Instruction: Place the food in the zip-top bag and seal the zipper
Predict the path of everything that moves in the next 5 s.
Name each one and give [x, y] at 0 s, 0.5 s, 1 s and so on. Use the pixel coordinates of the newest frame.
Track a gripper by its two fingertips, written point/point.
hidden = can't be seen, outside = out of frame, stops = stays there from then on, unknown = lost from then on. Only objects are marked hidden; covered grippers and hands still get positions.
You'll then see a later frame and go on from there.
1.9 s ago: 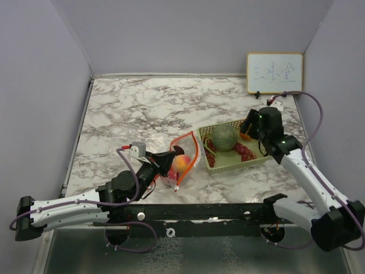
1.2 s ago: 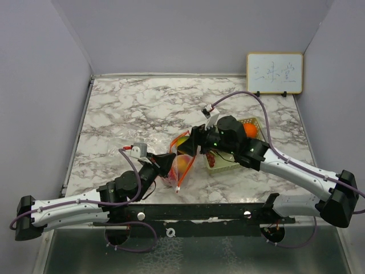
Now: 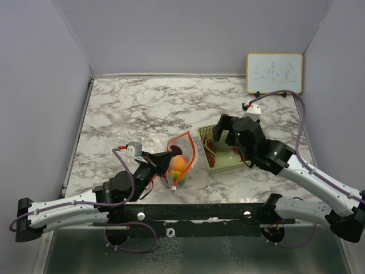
clear zip-top bag with orange zipper: [179, 161] [176, 162] [175, 163] [175, 163] [176, 163] [175, 163] [175, 163] [169, 165] [168, 166] [168, 166] [175, 163]
clear zip-top bag with orange zipper: [137, 151] [136, 152] [136, 152] [136, 152] [136, 152] [135, 151] [133, 151] [132, 151] [130, 151] stops
orange: hidden hidden [245, 133] [242, 133] [234, 123] [175, 163] [179, 160] [177, 156] [173, 159] [171, 162] [185, 160]
green-yellow mango: [179, 175] [175, 176] [173, 177] [173, 177] [175, 177] [177, 178] [177, 176] [170, 178] hidden hidden [172, 166]
peach: [180, 163] [178, 164] [177, 164] [176, 164] [177, 164] hidden hidden [170, 169] [169, 170] hidden [181, 170]
red apple: [166, 174] hidden hidden hidden [162, 175] [161, 176] [161, 177] [154, 179] [153, 180] [155, 182] [158, 166]
robot's left gripper: [172, 151]/[173, 152] [170, 151]/[170, 151] [167, 152]/[167, 152] [167, 151]/[167, 151] [168, 152]/[168, 152] [169, 152]/[169, 152] [168, 151]/[169, 151] [166, 149]/[166, 149] [166, 152]/[167, 153] [166, 153]/[167, 153] [141, 144]/[158, 153]
robot's right gripper: [215, 128]/[236, 131] [238, 125]/[258, 133] [241, 127]/[257, 134] [239, 126]/[252, 132] [229, 118]/[243, 120] [171, 163]/[181, 156] [170, 157]/[187, 148] [171, 170]/[182, 152] [158, 186]/[166, 169] [160, 178]/[161, 177] [170, 155]/[171, 154]

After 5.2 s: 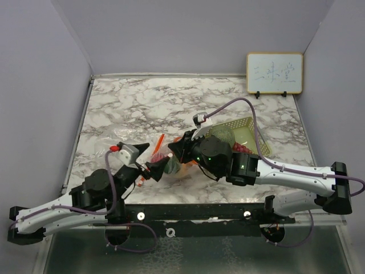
clear zip-top bag with orange zipper: [177, 162] [183, 161] [187, 162] [187, 162] [187, 162] [184, 160] [182, 169] [181, 177] stops
orange: [190, 159] [199, 159] [204, 163] [203, 162] [202, 162] [196, 157] [195, 166] hidden hidden hidden hidden
green-yellow mango: [172, 166] [175, 162] [181, 166] [181, 167] [181, 167] [176, 166] [170, 172] [168, 178] stops
peach: [181, 170] [181, 167] [187, 171] [187, 172] [188, 172] [182, 172] [178, 179] [175, 187] stops
red apple: [160, 159] hidden [167, 158] [167, 160] [168, 161] hidden hidden [158, 180] stops
robot's left gripper: [150, 144]/[169, 157] [166, 146]/[180, 161] [173, 147]/[182, 161] [178, 151]/[182, 158] [180, 152]/[184, 159] [177, 152]/[177, 152] [174, 159]/[174, 160] [168, 163]/[168, 163] [171, 165]/[171, 166] stops
robot's right gripper: [169, 144]/[170, 144] [174, 141]/[175, 141] [176, 144]/[177, 143] [176, 146]/[177, 146] [175, 148]/[176, 148] [179, 147]/[188, 143] [188, 158]/[194, 145] [168, 171]/[168, 159] [163, 167]/[163, 161] [163, 172]/[163, 159] [164, 168]/[164, 159]

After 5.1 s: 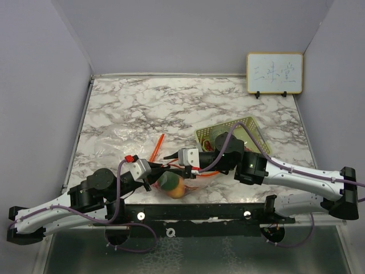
clear zip-top bag with orange zipper: [181, 179] [181, 179] [175, 173] [167, 164] [160, 154] [160, 120] [154, 100] [140, 110] stops
clear zip-top bag with orange zipper: [127, 150] [127, 150] [127, 150] [127, 150] [127, 150] [127, 150] [127, 150] [127, 150] [129, 150] [139, 148] [149, 147]
orange: hidden hidden [186, 169] [178, 165] [168, 157] [169, 120] [164, 96] [150, 103] [150, 102] stops
green-yellow mango: [168, 180] [168, 180] [163, 175] [153, 166] [145, 157] [152, 125] [150, 107] [134, 120] stops
peach: [176, 190] [176, 190] [171, 183] [161, 173] [151, 166] [159, 133] [156, 108] [134, 108] stops
red apple: [159, 181] [159, 181] [153, 177] [142, 170] [134, 166] [144, 138] [153, 117] hidden [119, 114] stops
robot's left gripper: [170, 166]/[170, 166] [170, 166]/[170, 166] [161, 163]/[162, 163] [145, 148]/[145, 148] [141, 140]/[142, 141] [158, 106]/[158, 106] [135, 83]/[150, 81] [123, 96]/[146, 97] [120, 120]/[142, 123] [124, 124]/[145, 129] [138, 130]/[147, 133]
robot's right gripper: [164, 169]/[163, 159] [164, 166]/[163, 164] [181, 155]/[181, 153] [194, 149]/[195, 148] [198, 146]/[206, 137] [191, 140]/[209, 127] [189, 145]/[206, 132] [164, 151]/[181, 140] [151, 153]/[168, 148] [148, 147]/[161, 144] [165, 142]/[166, 142]

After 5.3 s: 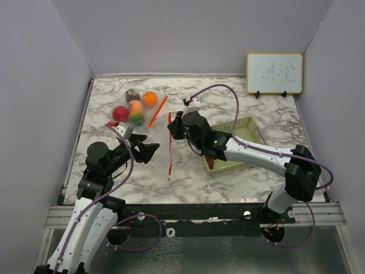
clear zip-top bag with orange zipper: [155, 146] [157, 144] [159, 143] [160, 142] [160, 141] [161, 142] [162, 143] [164, 145] [164, 145] [165, 146] [168, 146]
robot's left gripper: [148, 136]/[159, 143] [155, 139]/[165, 145] [166, 143]/[173, 148] [168, 145]/[169, 146] [166, 144]/[167, 145] [166, 145]/[167, 145] [164, 142]/[166, 144] [156, 134]/[164, 138] [164, 126]/[168, 128] [166, 127]/[170, 129] [166, 131]/[166, 131]
robot's right gripper: [169, 126]/[169, 126] [168, 126]/[169, 125] [163, 121]/[163, 121] [163, 122]/[172, 121] [160, 134]/[174, 128] [162, 136]/[163, 136] [166, 134]/[166, 133] [167, 138]/[168, 137] [167, 141]/[168, 141] [167, 142]/[168, 141] [170, 141]/[171, 140]

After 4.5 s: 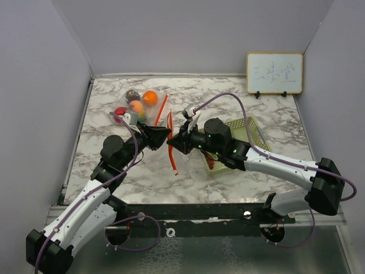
clear zip-top bag with orange zipper: [165, 146] [168, 146] [170, 146] [181, 138] [179, 138] [178, 138] [177, 137] [169, 143] [161, 150] [158, 145] [156, 143]
robot's left gripper: [166, 127]/[170, 129] [165, 131]/[165, 131] [150, 131]/[151, 131] [160, 133]/[168, 136] [167, 132]/[175, 136] [172, 131]/[179, 134] [175, 133]/[176, 133] [144, 126]/[144, 126] [141, 141]/[142, 141] [144, 138]/[145, 139] [145, 138]/[145, 138]
robot's right gripper: [167, 142]/[168, 141] [170, 141]/[171, 140] [192, 132]/[193, 132] [188, 131]/[189, 131] [183, 131]/[184, 131] [182, 132]/[183, 132] [184, 131]/[184, 131] [197, 130]/[198, 130] [186, 143]/[200, 141] [189, 143]/[208, 140] [205, 138]/[225, 139]

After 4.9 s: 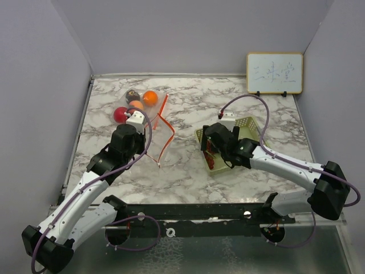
clear zip-top bag with orange zipper: [156, 143] [155, 143] [155, 143] [154, 143] [154, 144] [154, 147] [154, 151] [155, 156] [156, 162] stops
green netted melon: hidden hidden hidden hidden [209, 140] [188, 138] [174, 139] [179, 143] [184, 149] [186, 159] [189, 169]
robot's left gripper: [144, 138]/[145, 138] [145, 138]/[145, 138] [145, 139]/[146, 140] [145, 140]/[146, 140] [146, 140]/[147, 141] [150, 142]/[150, 142] [153, 142]/[154, 143] [159, 145]/[159, 145] [163, 154]/[163, 154] stops
robot's right gripper: [204, 141]/[225, 141] [197, 133]/[207, 133] [198, 134]/[203, 134] [203, 131]/[205, 131] [206, 113]/[207, 113] [184, 103]/[184, 103] [167, 109]/[168, 108] [172, 117]/[172, 117] [176, 126]/[176, 126] [173, 141]/[181, 138] [169, 162]/[180, 155]

